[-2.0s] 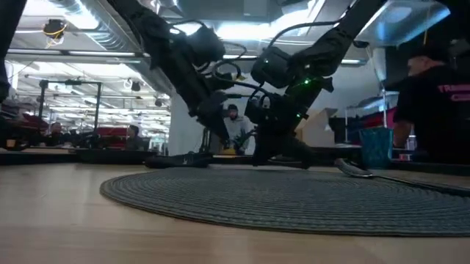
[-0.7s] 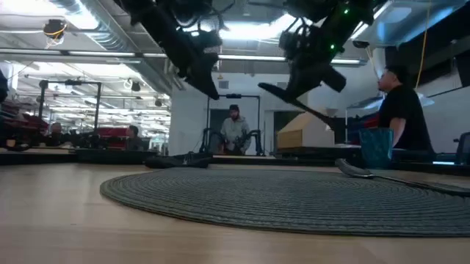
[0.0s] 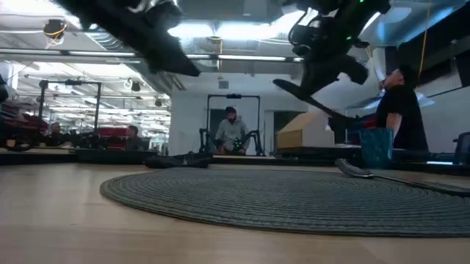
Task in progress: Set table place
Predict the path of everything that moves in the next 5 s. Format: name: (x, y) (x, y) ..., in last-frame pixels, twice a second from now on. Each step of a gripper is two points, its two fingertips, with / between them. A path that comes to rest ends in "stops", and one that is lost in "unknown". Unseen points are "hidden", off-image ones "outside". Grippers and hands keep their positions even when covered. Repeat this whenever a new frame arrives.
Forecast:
table knife: (316, 103) (333, 78) (356, 91) (358, 66) (386, 79) (386, 104) (385, 129) (397, 153) (400, 183) stops
round gray woven placemat: (308, 201) (308, 201) (308, 201) (308, 201) (308, 201) (308, 201) (316, 202) (349, 206) stops
left gripper: (200, 73)/(197, 76) (167, 89)/(164, 92) (157, 93)/(155, 96) (156, 95)/(154, 98) (156, 95)/(154, 98) (156, 95)/(154, 98) (155, 96)/(153, 99) (155, 97)/(152, 99) (155, 95)/(152, 98) (160, 93)/(156, 97) (176, 113)/(172, 117)
right gripper: (301, 97)/(307, 95) (319, 71)/(325, 68) (338, 74)/(345, 70) (328, 21)/(339, 18) (345, 44)/(356, 39) (325, 54)/(333, 45) (321, 89)/(326, 79) (332, 131)/(335, 122) (339, 138)/(330, 117) (348, 142)/(336, 95) (355, 146)/(338, 92)

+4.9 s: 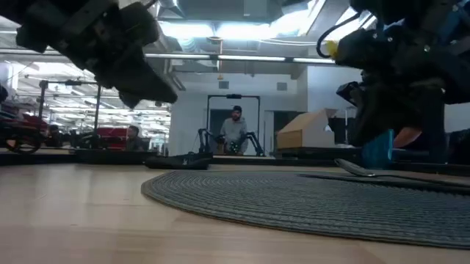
table knife: (400, 183) (400, 183) (393, 185) (366, 182) (352, 181) (350, 180) (349, 180) (348, 180) (343, 179) (332, 179) (327, 179)
round gray woven placemat: (349, 206) (349, 206) (338, 196) (315, 189) (304, 185) (303, 184) (301, 184) (298, 185) (292, 184) (284, 183) (279, 182)
metal spoon: (405, 177) (405, 177) (408, 177) (394, 176) (381, 175) (376, 175) (374, 175) (371, 175) (368, 174) (363, 174) (360, 174)
left gripper: (177, 98)/(173, 103) (170, 173)/(166, 176) (185, 170)/(180, 173) (188, 168)/(183, 170) (189, 167)/(184, 169) (187, 167)/(183, 169) (186, 169)/(181, 171) (188, 173)/(183, 176) (188, 175)/(182, 178) (182, 174)/(177, 176) (179, 174)/(173, 176)
right gripper: (353, 145)/(337, 92) (361, 150)/(340, 95) (336, 143)/(329, 122) (305, 159)/(310, 156) (295, 169)/(301, 169) (299, 173)/(305, 174) (297, 171)/(304, 172) (295, 170)/(301, 171) stops

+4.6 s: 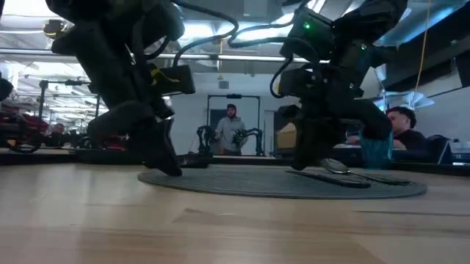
table knife: (330, 179) (326, 179) (323, 179) stops
round gray woven placemat: (282, 183) (278, 182) (275, 182) (271, 182) (268, 181) (266, 181) stops
metal spoon: (362, 174) (360, 174) (357, 174) (354, 174) (352, 174) (351, 174) (349, 174) stops
left gripper: (181, 174)/(175, 176) (179, 173)/(172, 176) (176, 173)/(169, 175) (172, 173)/(165, 175) (169, 172)/(161, 175) stops
right gripper: (293, 168)/(299, 170) (294, 170)/(300, 172) (294, 172)/(301, 174) (296, 173)/(303, 174) (299, 172)/(305, 174) (299, 172)/(306, 174) (304, 168)/(311, 169) (317, 160)/(324, 161) (321, 169)/(328, 170) (319, 171)/(326, 173) (317, 174)/(324, 175)

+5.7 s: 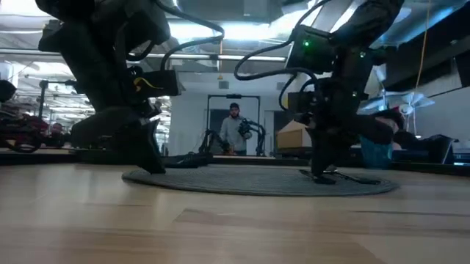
table knife: (318, 177) (316, 177) (314, 177) (313, 177) (313, 177) (318, 178) (330, 180) (338, 180) (346, 181) (354, 181) (356, 181)
round gray woven placemat: (260, 180) (259, 180) (257, 181) (255, 181) (255, 181) (259, 182) (269, 186) (277, 187) (285, 188) (295, 188) (297, 188)
metal spoon: (344, 173) (341, 173) (339, 173) (338, 172) (339, 172) (346, 173) (360, 175) (369, 176) (378, 176) (386, 177) (387, 177)
left gripper: (165, 172)/(158, 174) (165, 172)/(158, 174) (162, 173)/(154, 174) (159, 173)/(151, 175) (159, 173)/(150, 175) (158, 173)/(150, 175) (159, 175)/(151, 177) (161, 175)/(153, 177) (170, 175)/(163, 177) (189, 160)/(183, 163) (163, 126)/(160, 127)
right gripper: (312, 175)/(319, 176) (306, 172)/(312, 174) (319, 162)/(325, 162) (339, 156)/(345, 157) (364, 175)/(371, 176) (375, 177)/(383, 178) (390, 179)/(399, 180) (402, 180)/(411, 181) (423, 181)/(432, 182) (427, 168)/(437, 169) (406, 154)/(413, 153)

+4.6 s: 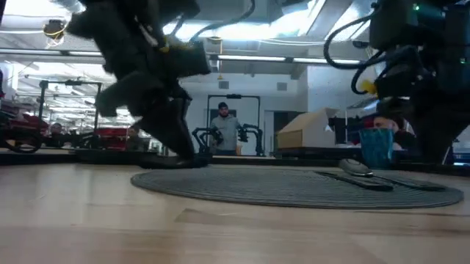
dark round plate: (116, 157) (116, 157) (116, 157) (116, 157) (116, 157) (116, 157) (116, 157) (116, 157) (115, 153) (114, 140) (113, 125)
left gripper: (193, 157)/(188, 159) (156, 119)/(153, 120) (137, 126)/(125, 129) (135, 137)/(131, 137) (135, 131)/(132, 131) (126, 135)/(122, 137) (116, 139)/(112, 143) (109, 151)/(105, 156) (107, 153)/(103, 159) (106, 138)/(103, 143) (105, 119)/(102, 124)
right gripper: (427, 165)/(437, 166) (400, 151)/(407, 150) (391, 149)/(397, 149) (390, 149)/(397, 149) stops

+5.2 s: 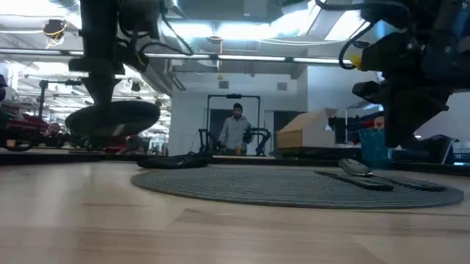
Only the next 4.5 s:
dark round plate: (113, 120) (128, 118) (146, 115) (175, 120) (218, 117) (234, 129) (241, 139) (247, 139) (253, 141) (254, 146)
left gripper: (104, 111)/(102, 116) (113, 104)/(111, 109) (129, 98)/(127, 103) (155, 102)/(152, 108) (195, 100)/(192, 106) (210, 121)/(207, 127) (218, 133)/(216, 138) (224, 128)/(221, 134) (229, 129)/(225, 136) (231, 137)/(226, 145)
right gripper: (387, 147)/(394, 147) (381, 102)/(357, 76) (387, 85)/(361, 68) (389, 63)/(366, 59) (389, 64)/(366, 60) (389, 64)/(366, 61) (389, 65)/(366, 63) stops

